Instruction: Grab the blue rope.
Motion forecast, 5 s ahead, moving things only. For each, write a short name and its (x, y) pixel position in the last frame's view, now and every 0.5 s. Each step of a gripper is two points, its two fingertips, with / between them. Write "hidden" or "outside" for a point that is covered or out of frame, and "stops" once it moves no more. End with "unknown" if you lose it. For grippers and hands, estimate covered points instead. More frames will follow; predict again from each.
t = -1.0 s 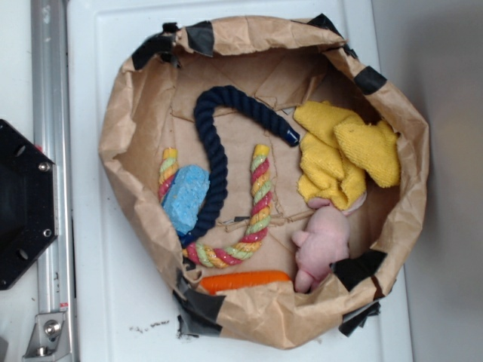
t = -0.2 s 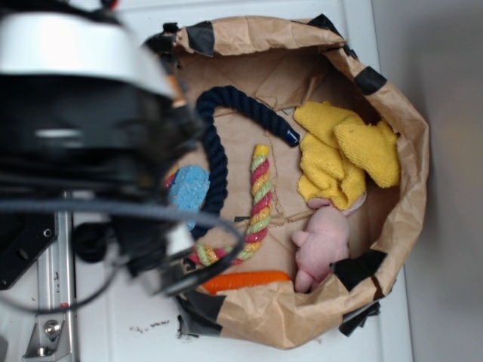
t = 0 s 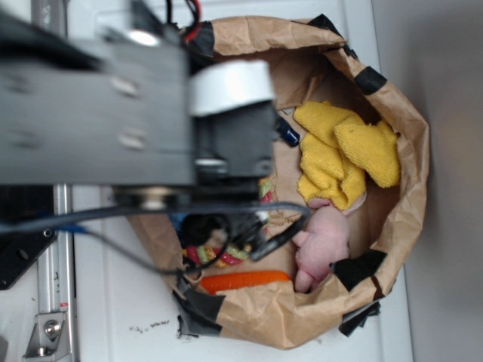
dark blue rope: (218, 147) (218, 147) (218, 147) (219, 147) (220, 147) (220, 147) (220, 147) (220, 147) (220, 146) (224, 153) (226, 157)
black robot gripper: (204, 121)/(200, 200) (203, 114)/(208, 178) (193, 110)/(220, 152) (201, 111)/(223, 140) (209, 116)/(220, 130) (213, 83)/(224, 124) (224, 81)/(229, 119) (236, 86)/(235, 115) (249, 90)/(241, 112) (270, 94)/(262, 117) (282, 97)/(275, 121)

